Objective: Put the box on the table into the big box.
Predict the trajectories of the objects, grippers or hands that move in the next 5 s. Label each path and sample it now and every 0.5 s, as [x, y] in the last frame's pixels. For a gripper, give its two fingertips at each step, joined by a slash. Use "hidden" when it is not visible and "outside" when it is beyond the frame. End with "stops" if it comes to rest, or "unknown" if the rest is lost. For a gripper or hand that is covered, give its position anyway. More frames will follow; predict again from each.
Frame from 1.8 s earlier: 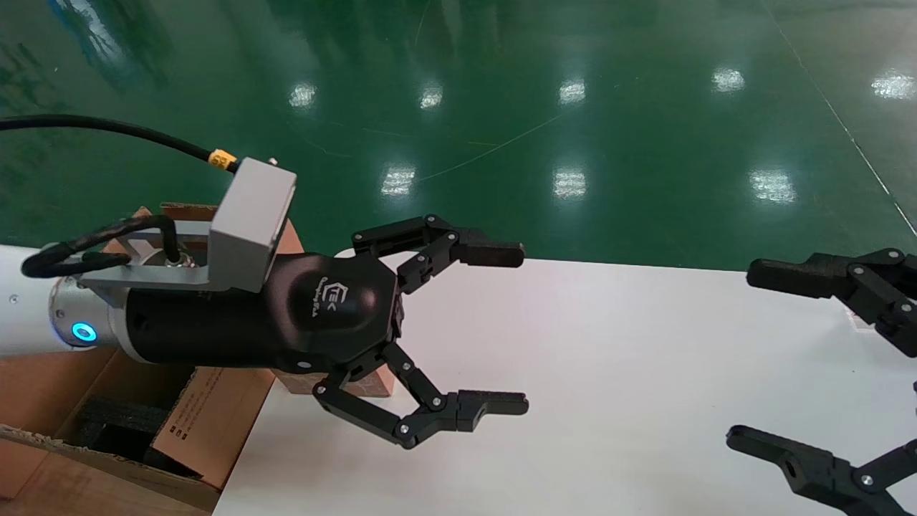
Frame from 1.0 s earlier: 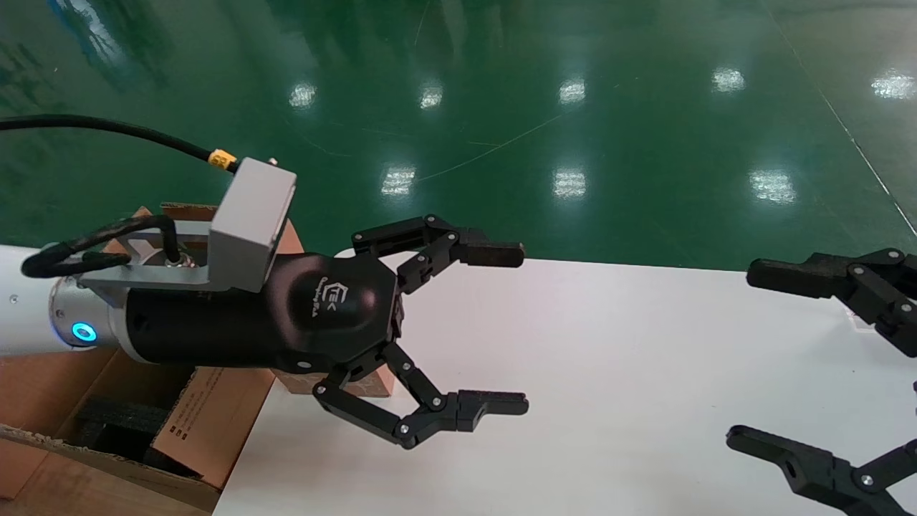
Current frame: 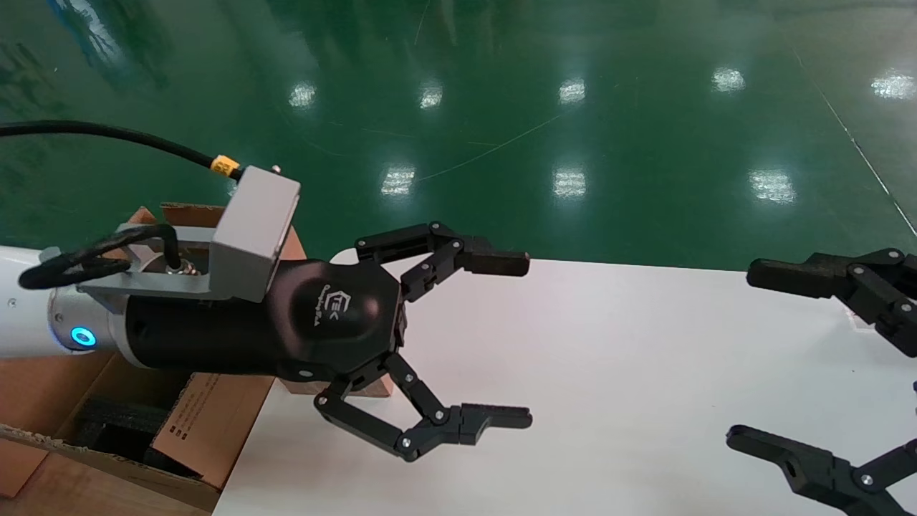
small brown cardboard box: [328, 341] [328, 341] [328, 341] [328, 341] [328, 341] [328, 341] [328, 341] [330, 329] [333, 310] [337, 290] [296, 237]
left gripper: [529, 264]/[532, 419] [524, 261]/[528, 409] [516, 263]/[522, 401] [458, 270]/[467, 377] [360, 255]/[372, 334] [338, 264]/[348, 338] [317, 272]/[325, 343] [307, 267]/[318, 333] [304, 255]/[324, 311] [302, 242]/[329, 290] [255, 195]/[286, 231]
right gripper: [748, 272]/[728, 437] [748, 272]/[728, 436] [748, 272]/[728, 436] [748, 272]/[728, 436] [748, 272]/[728, 436] [748, 272]/[728, 436] [748, 272]/[728, 436] [740, 283]/[723, 419] [727, 301]/[716, 390] [714, 320]/[708, 361] [709, 329]/[706, 348]

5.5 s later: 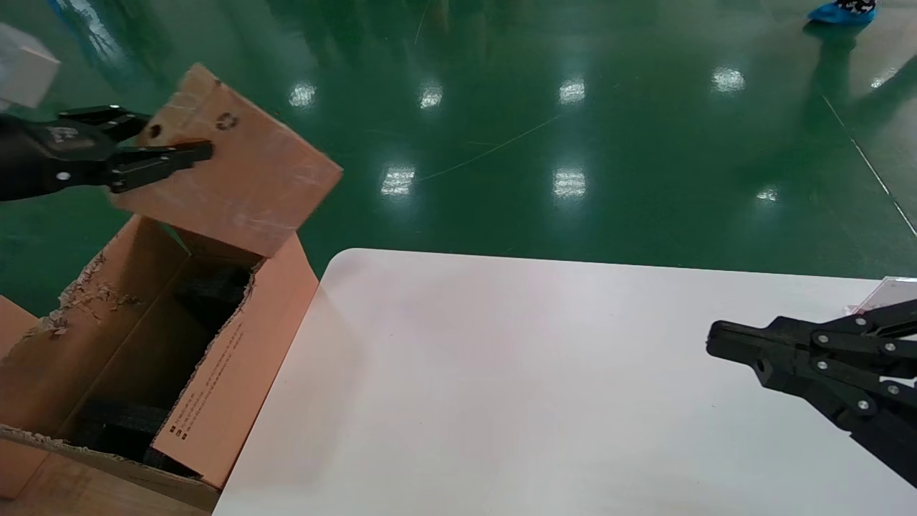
small brown cardboard box: [226, 162] [122, 189] [111, 260] [106, 302] [114, 295] [118, 289] [120, 300] [118, 314] [116, 330] [122, 344] [129, 348]
left gripper: [179, 125]/[212, 149] [80, 155]/[115, 173] [73, 230]/[105, 242] [71, 275]/[101, 284] [81, 266]/[110, 277] [87, 261]/[117, 272] [90, 271]/[121, 283] [82, 285]/[111, 296] [77, 302]/[104, 313] [87, 318]/[115, 330] [96, 322]/[123, 335]
right gripper: [709, 333]/[706, 344] [709, 333]/[706, 344] [709, 333]/[706, 344] [709, 333]/[706, 344] [709, 333]/[706, 344] [710, 329]/[705, 348] [710, 319]/[703, 359] [721, 300]/[707, 387] [737, 280]/[717, 421] [748, 272]/[728, 436] [748, 272]/[728, 436]

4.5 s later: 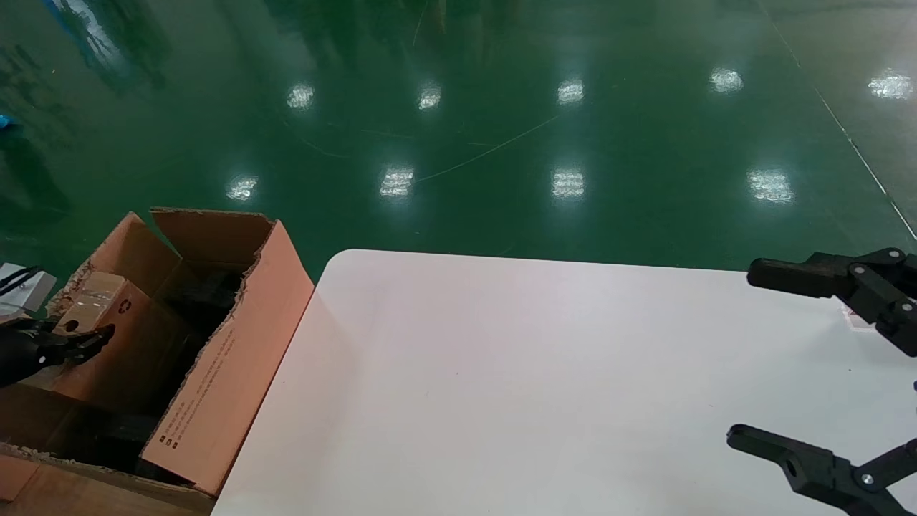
small brown cardboard box: [122, 344] [129, 348] [134, 348] [138, 348] [146, 351] [154, 353] [163, 356] [169, 357] stops
left gripper: [87, 318]/[115, 330] [96, 322]/[123, 335] [104, 321]/[132, 335] [113, 320]/[140, 334] [108, 318]/[143, 333] [99, 315]/[145, 331] [91, 313]/[147, 330] [135, 256]/[190, 279] [193, 201]/[242, 232] [258, 174]/[301, 214] [335, 171]/[371, 224]

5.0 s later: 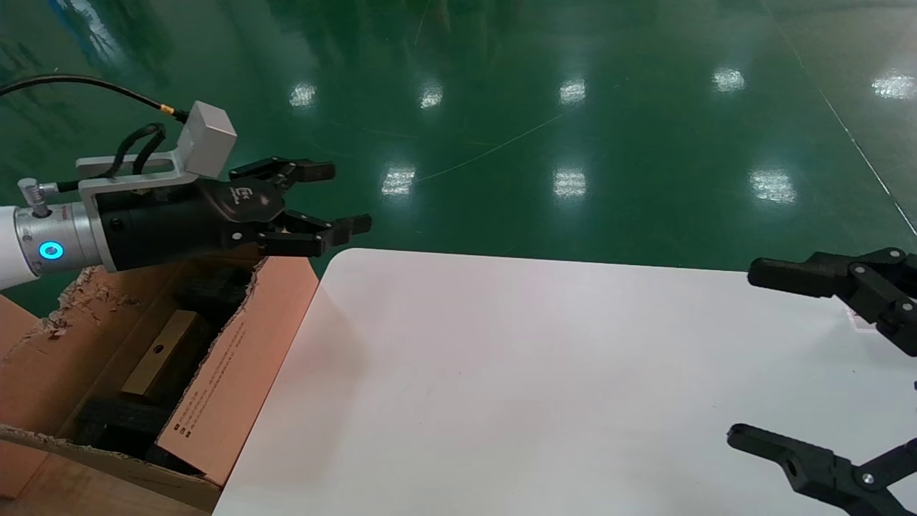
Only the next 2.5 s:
left gripper: [335, 171]/[371, 224] [413, 199]/[438, 284] [491, 226]/[504, 345] [511, 245]/[519, 382] [526, 259]/[530, 411] [525, 257]/[529, 406]
right gripper: [748, 272]/[728, 436] [744, 274]/[724, 430] [741, 277]/[719, 424] [724, 300]/[711, 388] [711, 316]/[704, 361] [716, 303]/[704, 377]

